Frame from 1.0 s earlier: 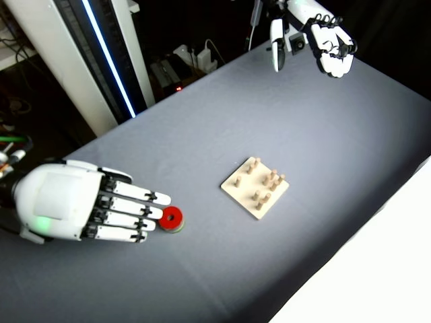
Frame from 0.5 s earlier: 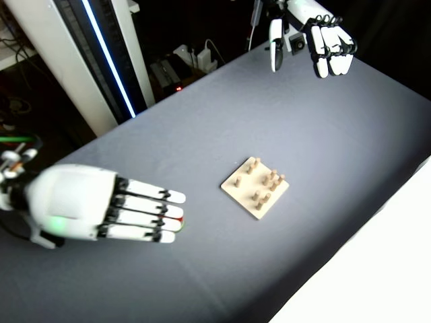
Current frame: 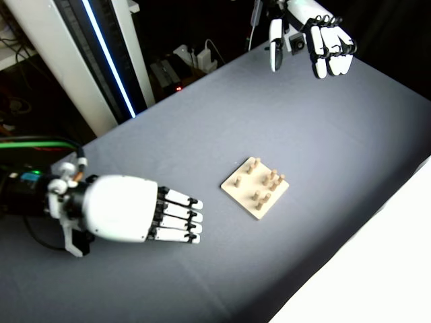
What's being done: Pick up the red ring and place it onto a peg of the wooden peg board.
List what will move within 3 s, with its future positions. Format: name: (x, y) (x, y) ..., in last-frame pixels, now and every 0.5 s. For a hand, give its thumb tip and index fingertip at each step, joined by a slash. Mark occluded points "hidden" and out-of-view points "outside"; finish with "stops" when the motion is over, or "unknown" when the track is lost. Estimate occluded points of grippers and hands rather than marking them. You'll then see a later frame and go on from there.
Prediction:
left robot hand: (159, 203)/(201, 205) (160, 213)/(193, 216) (161, 215)/(187, 217) (190, 191)/(215, 189) (230, 168)/(253, 162) (233, 174)/(255, 169) (235, 174)/(256, 168)

